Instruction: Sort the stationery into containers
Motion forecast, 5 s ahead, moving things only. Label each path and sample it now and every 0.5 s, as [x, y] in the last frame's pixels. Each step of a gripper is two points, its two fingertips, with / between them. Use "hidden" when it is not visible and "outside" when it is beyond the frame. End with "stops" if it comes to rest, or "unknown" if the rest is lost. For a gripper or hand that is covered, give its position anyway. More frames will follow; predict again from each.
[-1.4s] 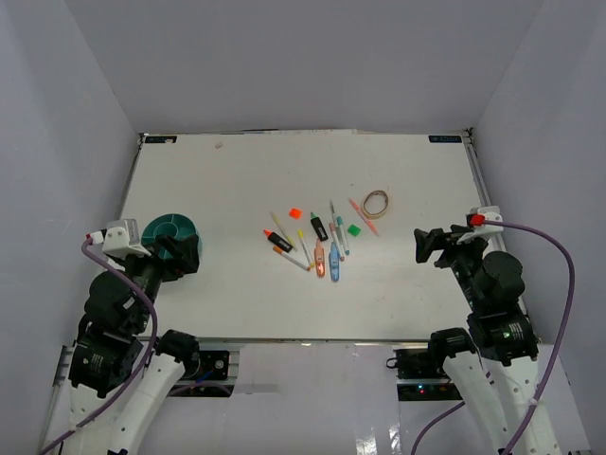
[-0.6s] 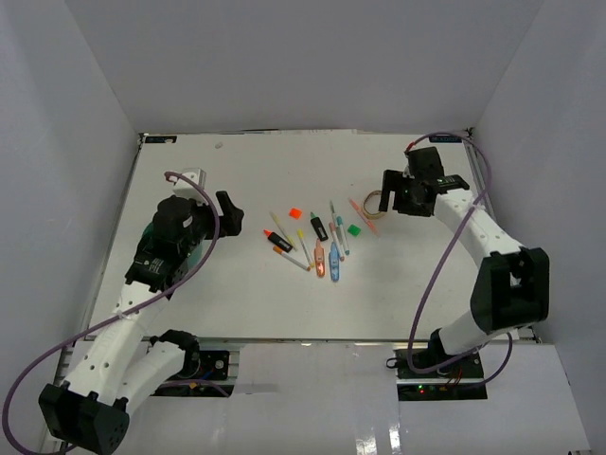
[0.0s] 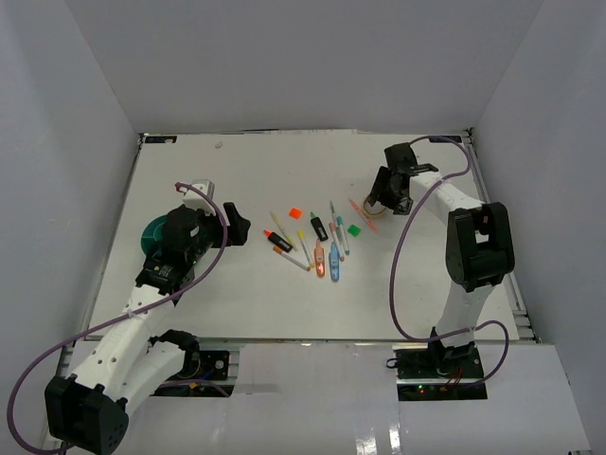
beige tape roll: [375, 204] [375, 204] [374, 205] [374, 206] [375, 201] [360, 192] [331, 194] [308, 203] [306, 205] [304, 206] [277, 199]
robot's left gripper: [220, 221]/[249, 221] [221, 220]/[249, 220] [223, 220]/[251, 221] [224, 221]/[253, 223] [227, 222]/[255, 224] [234, 220]/[261, 222] [259, 195]/[281, 197] [280, 195]/[297, 194] [292, 198]/[306, 198] [296, 195]/[301, 195] [272, 190]/[277, 190]
robot's right gripper: [373, 205]/[393, 213] [374, 208]/[388, 215] [378, 213]/[386, 216] [384, 212]/[385, 212] [385, 208]/[386, 208] [380, 194]/[381, 194] [331, 192]/[332, 191] [315, 196]/[316, 195] [313, 197]/[314, 196] [311, 199]/[313, 198] [301, 215]/[324, 192]

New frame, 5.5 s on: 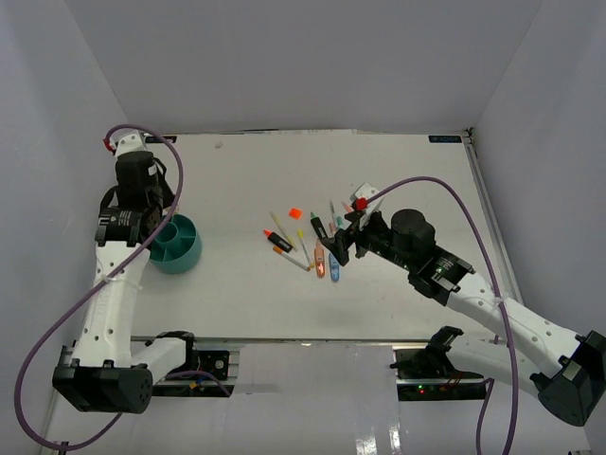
beige tape roll: [167, 209] [149, 226] [148, 237] [151, 245] [154, 251] [154, 251] [154, 251] hidden hidden hidden hidden
white marker with orange cap: [292, 259] [292, 259] [292, 259] [292, 259] [292, 259] [292, 259] [292, 259] [291, 259] [288, 256] [276, 241] [273, 238]
robot's left gripper: [157, 191]/[163, 188] [129, 219]/[135, 215] [127, 219]/[133, 215] [137, 238]/[142, 234] [133, 247]/[148, 234] [122, 233]/[148, 209] [173, 212]/[200, 199] [188, 215]/[216, 207] [192, 217]/[219, 208] [209, 226]/[231, 214] [243, 225]/[258, 217]
robot's right gripper: [322, 240]/[343, 217] [323, 248]/[343, 226] [324, 251]/[344, 228] [324, 254]/[344, 231] [324, 254]/[344, 231] [320, 258]/[340, 234] [298, 259]/[311, 242] [295, 266]/[301, 258] [296, 267]/[298, 264] [286, 259]/[288, 256] [277, 247]/[278, 244]

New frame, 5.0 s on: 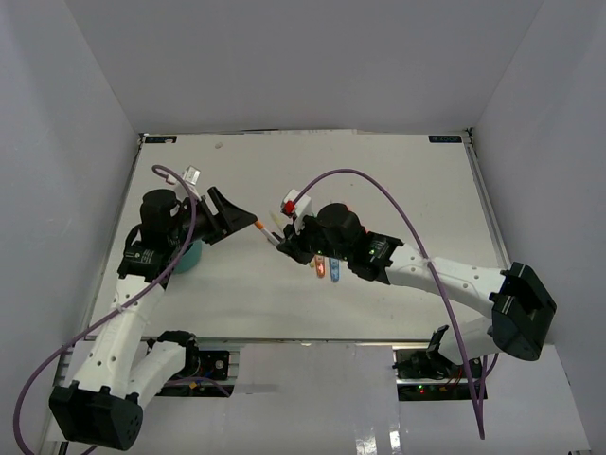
white marker with orange cap: [273, 238] [269, 236] [245, 215] hidden hidden hidden hidden hidden hidden hidden hidden
robot's left gripper: [242, 225]/[256, 217] [262, 223]/[265, 221] [251, 211]/[254, 210] [148, 186]/[151, 183] [131, 200]/[134, 198] [141, 214]/[144, 212] [142, 223]/[152, 215] [132, 212]/[159, 192] [171, 210]/[199, 197] [178, 212]/[206, 200] [194, 214]/[220, 203]
robot's right gripper: [277, 247]/[279, 244] [272, 244]/[274, 242] [267, 256]/[283, 234] [285, 260]/[302, 235] [297, 264]/[315, 239] [303, 264]/[321, 241] [305, 265]/[323, 242] [300, 257]/[322, 235] [299, 261]/[311, 252] [304, 260]/[311, 255] [312, 258]/[314, 257]

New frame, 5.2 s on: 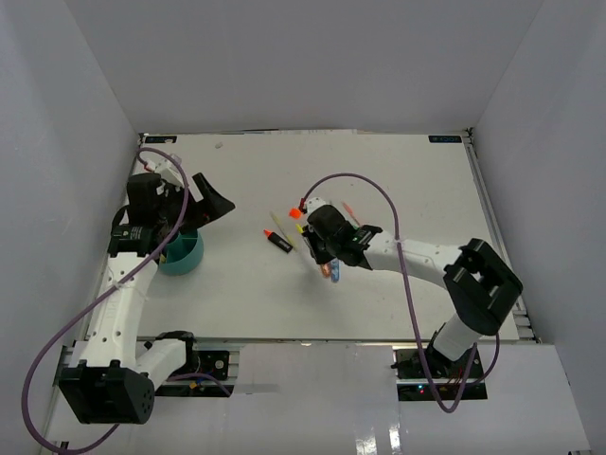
white marker with yellow cap: [307, 243] [288, 234] [287, 232] [251, 221] [170, 196] hidden hidden hidden hidden hidden hidden
robot's left gripper: [210, 216]/[233, 205] [261, 219]/[281, 211] [282, 216]/[287, 214] [268, 205]/[271, 204] [148, 191]/[151, 188] [134, 207]/[137, 204] [138, 220]/[141, 217] [135, 236]/[148, 218] [130, 232]/[152, 207] [179, 212]/[206, 200] [186, 214]/[214, 204]
robot's right gripper: [312, 254]/[314, 252] [293, 243]/[295, 241] [291, 243]/[293, 241] [285, 250]/[305, 230] [302, 250]/[323, 231] [317, 249]/[338, 231] [322, 247]/[344, 229] [323, 249]/[345, 232] [328, 234]/[355, 222] [339, 245]/[354, 241] [346, 249]/[353, 247]

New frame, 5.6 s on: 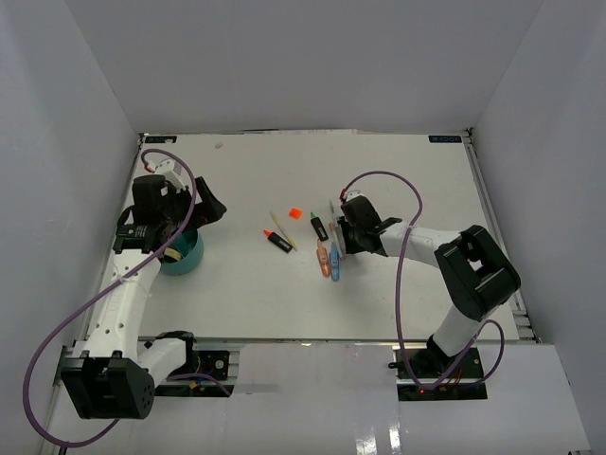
white marker with teal cap: [343, 235] [342, 218] [317, 211] [310, 212] [286, 209] [245, 202] [222, 197] hidden hidden hidden hidden
robot's left gripper: [198, 216]/[224, 207] [215, 209]/[238, 199] [270, 209]/[293, 202] [287, 205]/[305, 198] [298, 196]/[304, 194] [287, 193]/[290, 192] [154, 194]/[156, 192] [113, 211]/[115, 208] [121, 219]/[123, 216] [123, 236]/[134, 217] [129, 224]/[152, 200]
robot's right gripper: [347, 246]/[350, 246] [346, 233]/[348, 233] [321, 226]/[323, 224] [315, 227]/[317, 226] [313, 228]/[314, 226] [305, 240]/[324, 221] [315, 247]/[334, 227] [318, 251]/[337, 231] [319, 252]/[338, 232] [320, 251]/[339, 232] [327, 243]/[352, 232]

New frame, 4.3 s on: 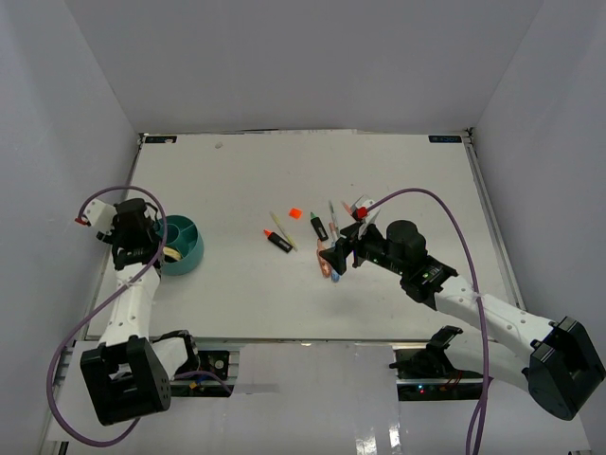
white marker with pink cap: [337, 242] [337, 242] [337, 242] [337, 242] [337, 241] [328, 221] [318, 216] [316, 217] [263, 209] [216, 202] hidden
robot's left gripper: [125, 233]/[132, 220] [122, 233]/[142, 206] [164, 210]/[192, 196] [181, 210]/[209, 200] [197, 210]/[224, 202] [251, 207]/[274, 199] [296, 207]/[320, 199] [310, 203]/[315, 200] [296, 198]/[299, 196] [156, 201]/[159, 198] [113, 218]/[115, 214]
robot's right gripper: [319, 252]/[338, 232] [324, 245]/[349, 230] [334, 247]/[349, 242] [339, 255]/[346, 253] [340, 252]/[343, 251] [334, 235]/[336, 234] [324, 232]/[326, 230] [323, 232]/[325, 231] [314, 241]/[334, 222] [318, 243]/[339, 226] [321, 247]/[342, 228]

